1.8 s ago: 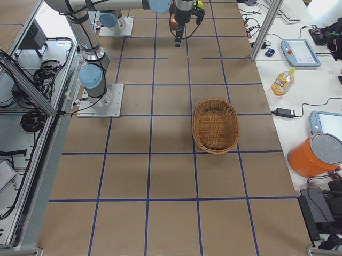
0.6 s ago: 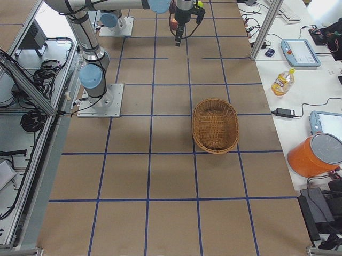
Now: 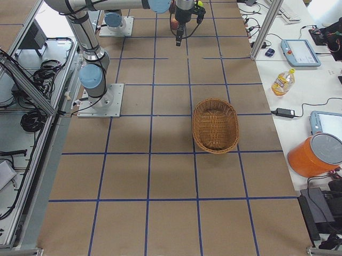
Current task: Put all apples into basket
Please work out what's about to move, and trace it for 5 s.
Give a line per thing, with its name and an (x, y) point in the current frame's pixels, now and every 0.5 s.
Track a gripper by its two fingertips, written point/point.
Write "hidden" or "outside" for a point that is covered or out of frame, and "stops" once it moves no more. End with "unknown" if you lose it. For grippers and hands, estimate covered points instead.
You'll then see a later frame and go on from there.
red-yellow apple: (174, 24) hidden hidden hidden hidden (178, 48) (177, 57) stops
robot's left gripper: outside/(183, 4) (178, 11)/(178, 18) (174, 20)/(174, 26) (177, 20)/(177, 25) (179, 32)/(180, 36) (177, 45)/(178, 50) (176, 46)/(177, 53) (186, 22)/(187, 29) outside/(184, 2) outside outside/(173, 3)
robot's right gripper: (181, 35)/(178, 46) (181, 35)/(178, 46) (181, 35)/(178, 46) (180, 36)/(178, 46) (181, 36)/(178, 46) (181, 36)/(178, 47) (181, 41)/(179, 51) (180, 47)/(178, 57) (183, 47)/(180, 56) (182, 46)/(178, 54) (181, 48)/(177, 56)

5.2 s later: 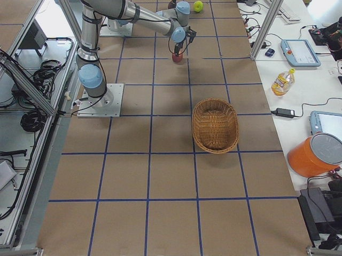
red-yellow apple: (177, 57) (177, 57) (179, 58) (185, 63) (192, 67) (198, 75) (205, 93) (212, 112) (214, 120) (212, 123) (212, 123)
dark red apple: (173, 5) (173, 5) (173, 5) hidden hidden hidden hidden (179, 56) stops
robot's left gripper: (175, 0)/(173, 5) (174, 3)/(172, 7) (176, 1)/(175, 4) outside/(184, 1) (187, 12)/(186, 17) (184, 35)/(185, 41) (180, 49)/(181, 56) (184, 46)/(185, 53) (192, 18)/(193, 25) outside/(194, 3) outside/(193, 1)
robot's right gripper: (181, 48)/(177, 56) (180, 51)/(176, 59) (179, 53)/(175, 61) (179, 52)/(176, 59) (187, 51)/(185, 59) (198, 72)/(197, 82) (208, 95)/(210, 105) (214, 112)/(217, 122) (213, 118)/(216, 128) (211, 118)/(214, 130) (210, 111)/(213, 124)

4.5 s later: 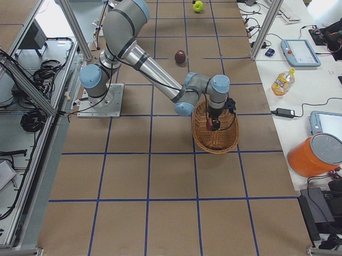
dark red apple: (180, 57) (180, 57) (180, 57) (180, 57) (180, 57) (180, 57) (180, 57) (182, 56) (191, 54) (202, 69) (213, 96)
green apple: (198, 6) hidden hidden hidden hidden hidden hidden (191, 10) hidden hidden (182, 38)
robot's left gripper: outside/(194, 3) outside/(193, 1) (198, 0)/(196, 4) (199, 4)/(197, 7) (199, 2)/(198, 4) (196, 4)/(196, 7) (192, 8)/(193, 11) (191, 10)/(192, 13) (188, 14)/(189, 17) (184, 25)/(186, 29) (181, 37)/(183, 43)
robot's right gripper: (211, 118)/(214, 130) (210, 110)/(214, 123) (211, 71)/(212, 83) (198, 46)/(195, 55) (185, 44)/(181, 52) (182, 48)/(178, 56) (180, 52)/(176, 60) (180, 53)/(177, 60) (188, 47)/(184, 55) (204, 63)/(201, 72) (211, 94)/(211, 104)

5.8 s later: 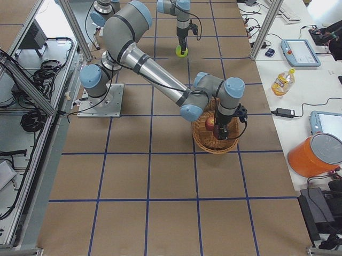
dark red apple: (220, 132) (216, 134) (213, 136) stops
green apple: (181, 51) (180, 54) (180, 57) (180, 57) (180, 57) (180, 57) (180, 57) (180, 57) (180, 57) (188, 58) (195, 59)
robot's left gripper: (181, 48)/(182, 54) (181, 50)/(183, 56) (192, 33)/(194, 40) (194, 10)/(195, 17) outside outside outside stops
robot's right gripper: (217, 127)/(220, 139) (213, 130)/(216, 141) (211, 128)/(214, 142) (205, 110)/(207, 124) (200, 72)/(200, 84) (196, 49)/(195, 59) (189, 46)/(189, 56) (184, 49)/(184, 58) (181, 50)/(182, 59) (179, 52)/(180, 61) (183, 50)/(184, 57)

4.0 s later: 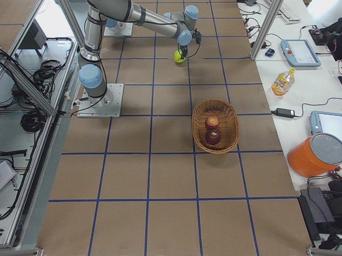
green apple: (180, 57) (187, 58) (195, 59) (202, 60) (212, 82) (212, 95) (210, 103) (208, 108) stops
robot's right gripper: (181, 50)/(182, 59) (179, 52)/(180, 61) (182, 50)/(183, 58) (200, 55)/(201, 63) (214, 80)/(215, 90) (213, 97)/(214, 106) (210, 103)/(211, 112) (208, 104)/(209, 115) (208, 101)/(209, 113) (200, 83)/(200, 95) (187, 58)/(184, 70)

